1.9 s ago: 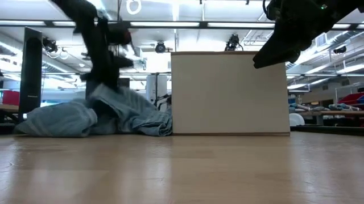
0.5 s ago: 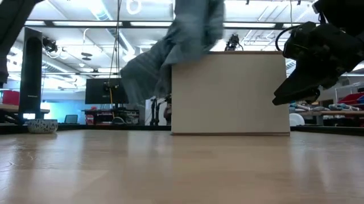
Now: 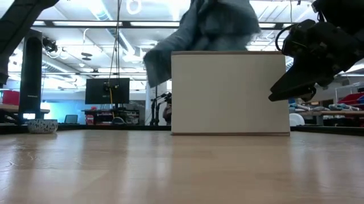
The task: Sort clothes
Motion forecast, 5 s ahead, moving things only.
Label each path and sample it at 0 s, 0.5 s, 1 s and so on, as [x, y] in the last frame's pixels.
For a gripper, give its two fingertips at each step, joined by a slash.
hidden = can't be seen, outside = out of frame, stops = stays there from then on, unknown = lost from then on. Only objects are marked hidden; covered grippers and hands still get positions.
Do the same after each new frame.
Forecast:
blue denim jeans: [204, 37] [197, 62] [196, 87] [198, 90] [200, 92] [201, 93] [202, 93] [206, 90] [211, 85] hidden hidden
robot's left gripper: outside [203, 23]/[203, 23] [217, 75]/[217, 74] [216, 86]/[222, 81] [206, 49]/[210, 43] [181, 40]/[185, 35] [167, 65]/[172, 62] [183, 54]/[183, 54] [210, 31]/[210, 31] [216, 75]/[216, 75] [216, 97]/[219, 95]
robot's right gripper: [271, 92]/[270, 99] [270, 92]/[269, 99] [268, 92]/[267, 99] [268, 90]/[266, 97] [268, 90]/[266, 97] [273, 90]/[270, 98] [276, 88]/[273, 97] [274, 87]/[271, 97] [270, 86]/[268, 95] [265, 85]/[263, 93] [265, 85]/[263, 93]

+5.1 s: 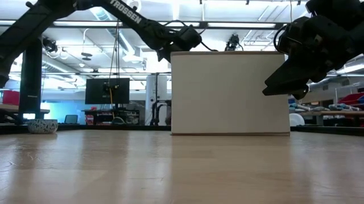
robot's left gripper: [217, 96]/[220, 93] [215, 74]/[219, 69] [199, 58]/[202, 54] [190, 25]/[191, 19] [154, 23]/[153, 17] [134, 66]/[131, 61] [116, 63]/[111, 57] [109, 57]/[103, 51] [97, 56]/[92, 51] [92, 50]/[86, 45] [92, 50]/[86, 44]
robot's right gripper: [265, 85]/[263, 93] [266, 85]/[264, 93] [266, 85]/[264, 93] [274, 84]/[270, 94] [276, 89]/[269, 95] [272, 96]/[266, 100] [273, 98]/[267, 101] [275, 101]/[269, 104] [276, 101]/[270, 105] [276, 101]/[270, 105] [273, 98]/[268, 103]

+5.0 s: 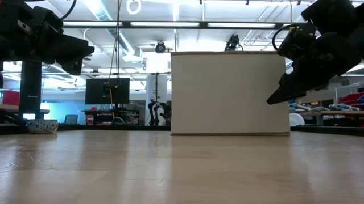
robot's right gripper: [273, 98]/[268, 103] [285, 86]/[278, 92] [280, 72]/[275, 79] [285, 68]/[279, 76] [280, 69]/[278, 74] [277, 82]/[277, 85] [276, 74]/[275, 78] stops

